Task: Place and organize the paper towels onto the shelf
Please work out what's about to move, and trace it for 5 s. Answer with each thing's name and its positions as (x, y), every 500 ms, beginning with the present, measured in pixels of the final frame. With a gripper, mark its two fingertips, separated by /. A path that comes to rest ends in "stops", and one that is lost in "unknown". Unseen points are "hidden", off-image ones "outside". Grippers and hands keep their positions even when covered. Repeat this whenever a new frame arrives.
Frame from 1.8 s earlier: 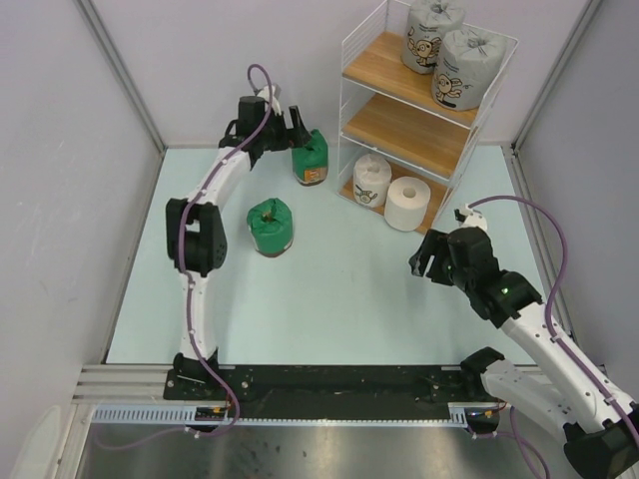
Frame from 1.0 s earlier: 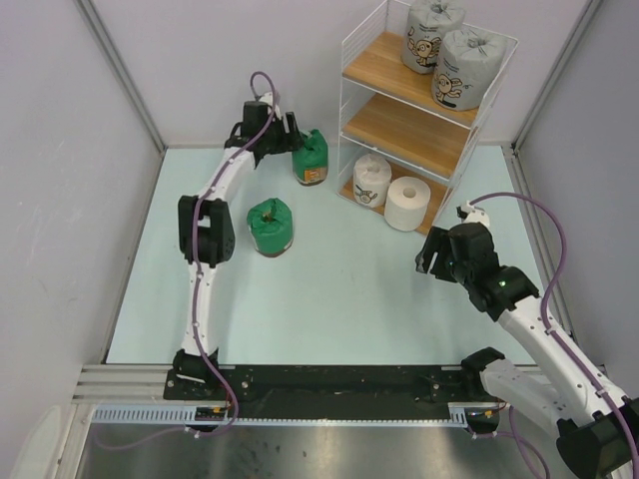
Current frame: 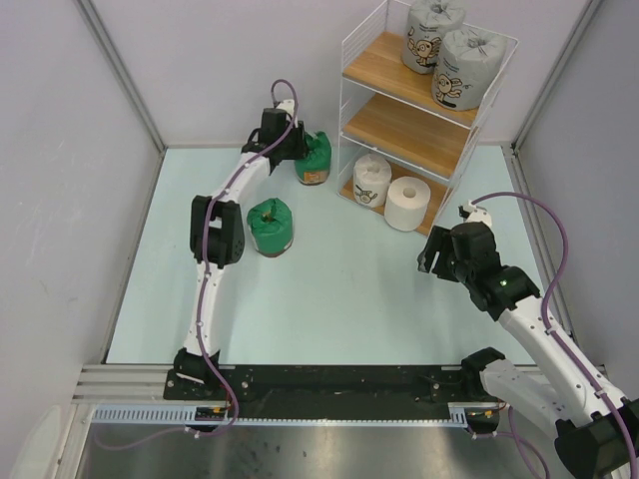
green wrapped roll with orange label: (313, 159) (309, 165) (297, 146) (342, 192) (382, 161) (385, 143) (378, 123) (379, 115) (382, 114) (387, 116) (391, 114)
robot's left gripper: (300, 152)/(309, 151) (298, 157)/(304, 157) (281, 136)/(288, 136) (321, 185)/(327, 187) (369, 144)/(375, 147) (371, 130)/(378, 133) (359, 112)/(366, 113) (361, 102)/(369, 103) (365, 101)/(372, 102) (371, 104)/(378, 105) (359, 107)/(390, 111)
robot's right gripper: (421, 257)/(447, 264) (418, 258)/(444, 264) (421, 256)/(447, 262) (420, 256)/(446, 263) (432, 257)/(457, 265) (434, 260)/(460, 268) stops

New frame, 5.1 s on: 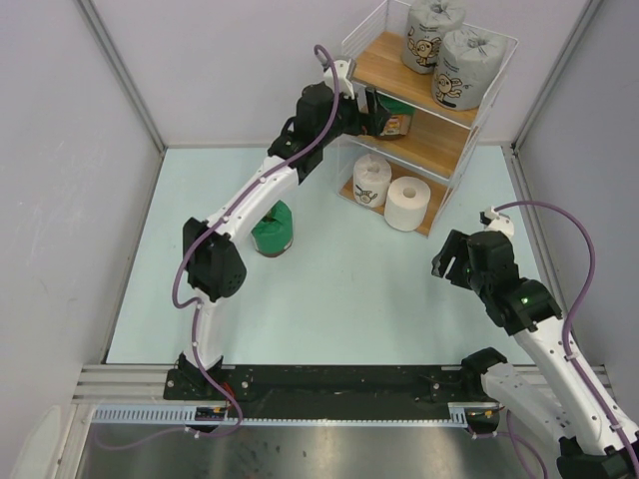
green wrapped roll with white stripe: (271, 228) (271, 228) (271, 228) (271, 228) (271, 228) (271, 228) (278, 225) (350, 178) (395, 157) (410, 152) (417, 144)
robot's left gripper: (358, 108)/(389, 113) (328, 136)/(359, 139) (254, 224)/(285, 218) (234, 236)/(264, 225) (239, 227)/(269, 215) (245, 224)/(269, 215) (258, 222)/(263, 220) (326, 168)/(331, 168) (386, 138)/(391, 139) (402, 131)/(407, 132) (402, 132)/(408, 133)

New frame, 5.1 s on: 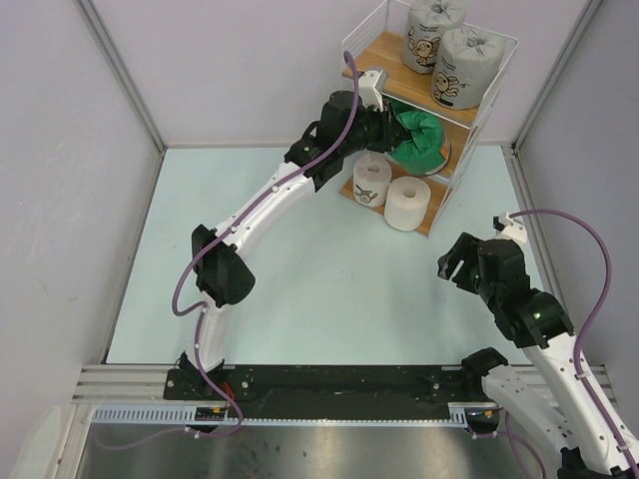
green wrapped roll with white stripe: (419, 143) (423, 140) (428, 133) (431, 131) (433, 130) (434, 130) (434, 130) (434, 130) (434, 130) (434, 130) (427, 130)
grey wrapped roll with cartoon: (432, 35) (432, 35) (432, 35) (432, 35) (432, 35) (432, 35) (432, 35) (432, 35) (432, 35) (431, 35) (420, 36)
robot's left gripper: (402, 131)/(408, 131) (405, 125)/(411, 126) (410, 117)/(416, 118) (406, 119)/(427, 120) (403, 119)/(434, 121) (388, 118)/(419, 121) (326, 108)/(361, 123) (323, 102)/(355, 119) (325, 90)/(351, 101) (345, 89)/(352, 92) (342, 100)/(342, 100)
robot's right gripper: (441, 260)/(467, 269) (442, 259)/(468, 269) (442, 259)/(468, 269) (442, 259)/(468, 269) (440, 260)/(467, 270) (439, 259)/(465, 269) (438, 258)/(464, 268) (440, 258)/(466, 268) (438, 258)/(465, 268) (438, 258)/(465, 268) (441, 246)/(467, 256)

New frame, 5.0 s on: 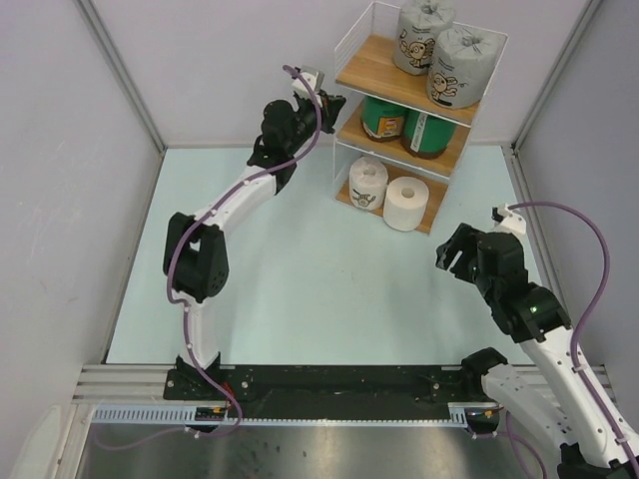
green wrapped roll with orange label: (383, 116) (359, 129) (334, 138) (326, 142) (324, 143) (321, 145) (316, 156) (308, 187) (304, 205) (302, 215) (302, 216)
green wrapped roll with white stripe: (429, 130) (409, 128) (384, 132) (376, 135) (374, 136) (371, 138) (367, 151) (361, 189) (359, 207) (358, 216) (357, 217)
white wire shelf with wooden tiers: (411, 118) (388, 122) (362, 128) (354, 131) (351, 132) (348, 134) (343, 144) (334, 172) (331, 188) (330, 196) (329, 197)
grey wrapped roll with cartoon: (423, 36) (382, 41) (350, 47) (340, 51) (337, 53) (333, 54) (329, 65) (325, 96) (323, 113) (320, 121) (319, 122)
grey wrapped roll with cartoon: (462, 67) (437, 62) (409, 62) (399, 65) (397, 67) (394, 68) (390, 81) (386, 122) (384, 143) (382, 151) (382, 152)
white wrapped roll with print: (367, 184) (353, 196) (335, 207) (329, 211) (328, 212) (325, 214) (319, 224) (310, 252) (305, 268) (304, 278) (304, 278)
plain white paper roll: (405, 204) (397, 203) (380, 205) (373, 208) (372, 209) (369, 210) (365, 222) (357, 257) (354, 274) (353, 282) (352, 282)
robot's left gripper: (344, 98)/(344, 98) (325, 127)/(325, 127) (304, 144)/(304, 144) (297, 150)/(297, 150) (295, 151)/(295, 151) (292, 154)/(292, 154) (285, 163)/(285, 163) (261, 192)/(261, 192) (255, 223)/(255, 223) (240, 228)/(260, 237) (192, 237)/(216, 246)
robot's right gripper: (440, 248)/(466, 258) (447, 213)/(475, 219) (425, 175)/(451, 175) (428, 145)/(451, 144) (418, 137)/(434, 135) (423, 125)/(426, 124) (421, 135)/(421, 135) (410, 194)/(410, 194) (409, 222)/(409, 222) (401, 243)/(420, 233) (454, 224)/(478, 222)

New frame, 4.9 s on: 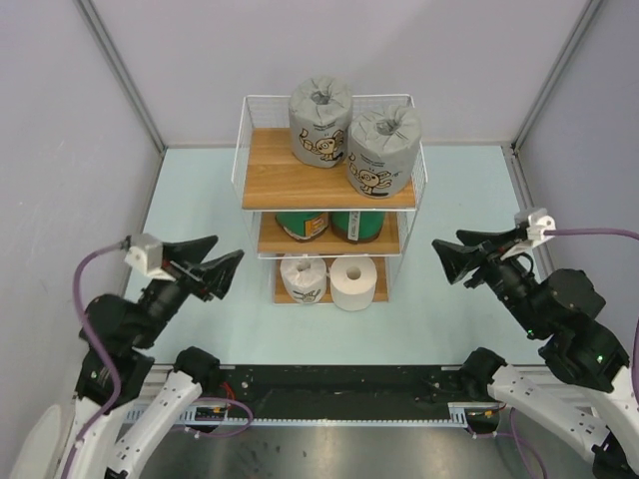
robot's left gripper: (219, 235)/(242, 247) (193, 224)/(210, 222) (176, 198)/(188, 196) (225, 175)/(225, 175) (252, 178)/(252, 178) (265, 180)/(265, 180) (271, 175)/(271, 175) (272, 170)/(272, 170) (280, 171)/(280, 171) (281, 172)/(281, 172) (272, 176)/(272, 176)
robot's right gripper: (432, 239)/(454, 230) (472, 204)/(500, 211) (512, 185)/(535, 201) (464, 169)/(474, 172) (434, 172)/(434, 172) (409, 183)/(409, 183) (397, 204)/(397, 204) (393, 210)/(393, 210) (384, 210)/(384, 210) (380, 208)/(380, 208) (407, 194)/(407, 194)

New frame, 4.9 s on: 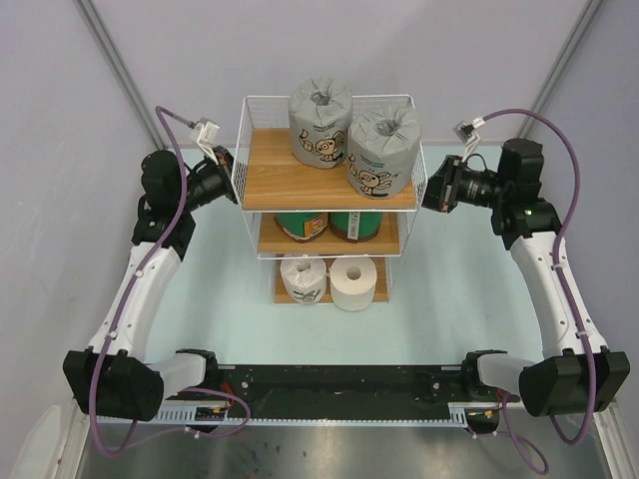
robot's left gripper: (274, 175)/(274, 175) (248, 181)/(248, 181) (236, 197)/(236, 197) (236, 198)/(236, 198) (236, 197)/(236, 197) (236, 198)/(236, 198) (225, 196)/(225, 196) (177, 114)/(177, 114) (225, 49)/(225, 49) (268, 25)/(268, 25) (308, 53)/(308, 53)
robot's right gripper: (401, 196)/(401, 196) (446, 166)/(446, 166) (462, 121)/(462, 121) (446, 158)/(446, 158) (425, 150)/(425, 150) (404, 154)/(404, 154) (400, 148)/(400, 148) (402, 148)/(402, 148) (399, 152)/(399, 152) (392, 155)/(392, 155) (386, 158)/(386, 158)

